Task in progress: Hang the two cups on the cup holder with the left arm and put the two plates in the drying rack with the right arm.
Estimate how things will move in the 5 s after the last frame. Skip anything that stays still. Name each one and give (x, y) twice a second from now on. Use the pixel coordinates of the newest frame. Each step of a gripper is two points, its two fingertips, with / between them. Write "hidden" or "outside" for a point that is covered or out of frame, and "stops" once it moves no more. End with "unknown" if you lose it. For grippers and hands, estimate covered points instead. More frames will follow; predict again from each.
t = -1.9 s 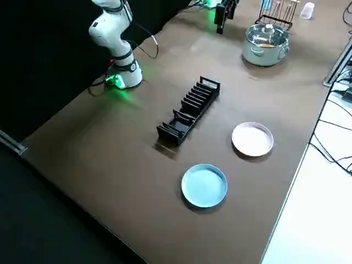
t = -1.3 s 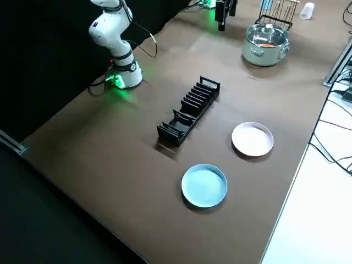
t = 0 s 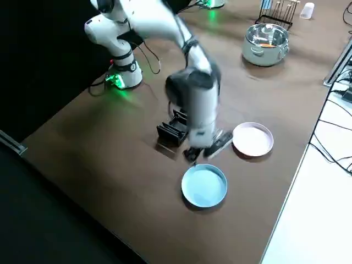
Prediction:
light blue plate: (204, 185) (204, 185) (204, 185) (205, 182) (205, 178) (210, 151) (204, 126) (184, 105) (181, 109) (179, 113) (177, 118)
light blue cup: (266, 3) (266, 3) (266, 3) (266, 3) (266, 3) hidden hidden hidden hidden hidden (283, 0)
robot's left gripper: (272, 2)/outside (268, 4)/(275, 0) (266, 3)/outside (265, 4)/(271, 1) (266, 4)/(271, 2) (271, 3)/(276, 0) outside outside outside outside (285, 0)/outside
robot's right gripper: (195, 164)/(207, 154) (174, 192)/(184, 185) (174, 197)/(184, 190) (182, 194)/(185, 192) (187, 190)/(189, 189) (195, 167)/(196, 166) (201, 124)/(201, 124) (183, 109)/(183, 108) (176, 118)/(176, 118) (180, 115)/(180, 115) (181, 118)/(181, 118)

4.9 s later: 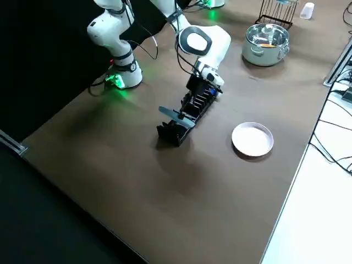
pale pink plate: (252, 139) (252, 139) (252, 139) (252, 139) (252, 139) (252, 139) (253, 139) (249, 134) (231, 120) (214, 106) (197, 103)
white cup: (307, 11) (307, 11) (307, 11) (307, 11) (307, 11) (307, 11) (308, 11) (308, 10) (308, 7) (308, 3) (308, 1)
robot's left gripper: (285, 0)/outside outside outside outside outside (304, 5)/outside (304, 12)/(310, 8) (305, 13)/(311, 9) (307, 17)/(312, 14) (309, 15)/(313, 12) outside
robot's right gripper: (181, 118)/(181, 118) (182, 120)/(181, 119) (189, 119)/(188, 115) (214, 115)/(217, 110) (225, 130)/(232, 124) (229, 140)/(239, 137) (231, 143)/(238, 141) (238, 142)/(238, 142) (238, 131)/(239, 131) (219, 102)/(219, 102) (190, 114)/(191, 114)

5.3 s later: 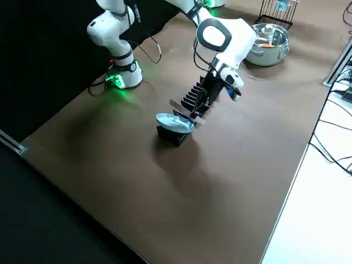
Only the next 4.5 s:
robot's left gripper: outside (300, 1)/outside (293, 7)/(294, 3) (294, 9)/(294, 5) (299, 5)/outside outside outside outside outside outside
robot's right gripper: (193, 117)/(193, 116) (197, 111)/(196, 110) (194, 108)/(194, 107) (197, 104)/(197, 104) (197, 105)/(195, 102) (203, 101)/(203, 98) (219, 77)/(223, 71) (229, 49)/(235, 37) (226, 27)/(234, 16) (211, 24)/(221, 12)

